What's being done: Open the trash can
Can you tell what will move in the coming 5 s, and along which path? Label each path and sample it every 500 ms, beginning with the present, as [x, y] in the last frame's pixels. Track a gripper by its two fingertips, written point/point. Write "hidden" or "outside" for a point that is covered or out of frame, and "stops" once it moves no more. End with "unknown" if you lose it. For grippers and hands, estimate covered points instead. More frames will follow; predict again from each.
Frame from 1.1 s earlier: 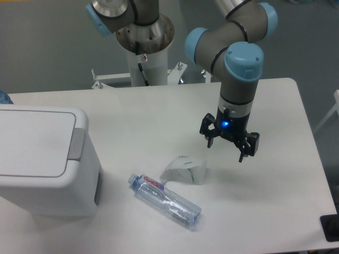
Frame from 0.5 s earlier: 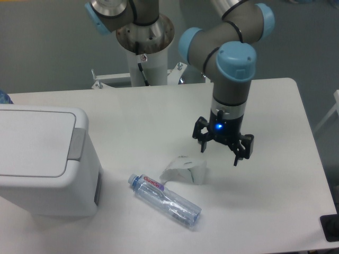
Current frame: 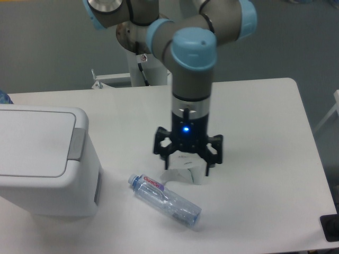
gripper: [205, 174]/[168, 168] [163, 165]/[121, 161] [139, 160]/[96, 156] [126, 152]/[84, 147] [126, 152]/[85, 147] [125, 152]/[84, 147] [119, 153]/[79, 147] [119, 154]/[79, 148] [119, 154]/[78, 147] [181, 160]/[142, 156] [220, 163]/[183, 158]

